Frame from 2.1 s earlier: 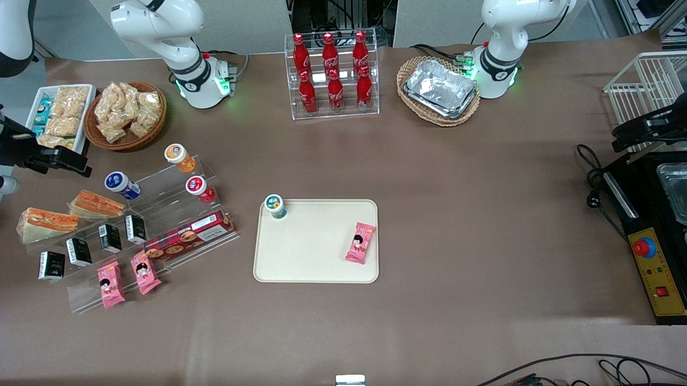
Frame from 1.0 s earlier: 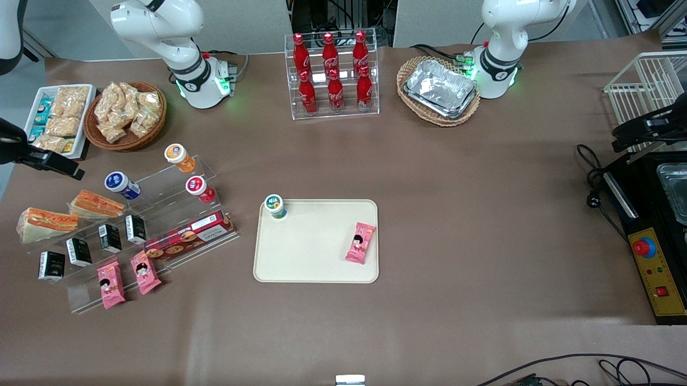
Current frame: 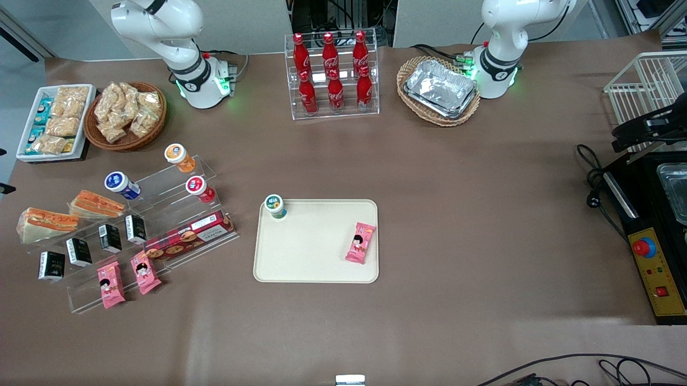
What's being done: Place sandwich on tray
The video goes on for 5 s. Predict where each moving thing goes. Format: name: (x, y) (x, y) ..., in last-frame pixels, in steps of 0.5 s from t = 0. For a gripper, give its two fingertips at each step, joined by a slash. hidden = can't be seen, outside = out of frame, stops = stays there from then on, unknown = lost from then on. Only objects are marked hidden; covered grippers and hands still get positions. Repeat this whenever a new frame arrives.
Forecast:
wrapped triangular sandwich: (47, 224) (47, 224) (47, 224) (47, 224) (47, 224) (47, 224) (35, 221) (38, 212) (97, 204) (202, 207) (275, 226)
gripper: (6, 157)/(13, 191) outside (16, 190)/(8, 224) (33, 205)/(24, 237) (38, 208)/(30, 240) (43, 216)/(39, 235) (36, 223)/(35, 230) (23, 205)/(22, 212) (88, 202)/(87, 209) (201, 202)/(200, 209) (276, 222)/(276, 229)

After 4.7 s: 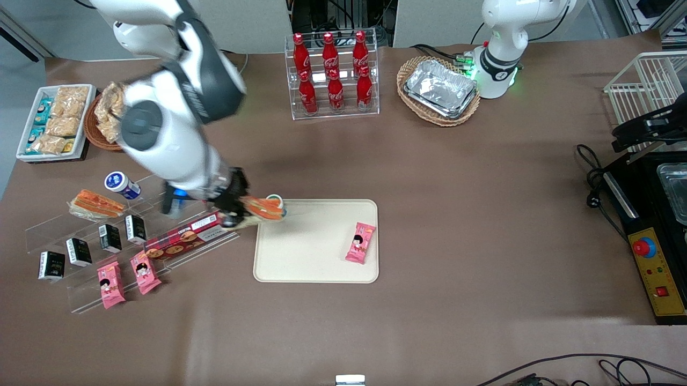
wrapped triangular sandwich: (258, 211) (291, 239) (299, 248) (305, 257) (308, 261) stops
gripper: (250, 208)/(250, 215) (289, 236)/(289, 243) (303, 253)/(303, 259) (310, 255)/(309, 261) (310, 259)/(309, 265) (309, 253)/(305, 274) (309, 247)/(303, 276) (259, 231)/(259, 265) (192, 223)/(201, 256) (138, 213)/(157, 240) (101, 209)/(128, 226)

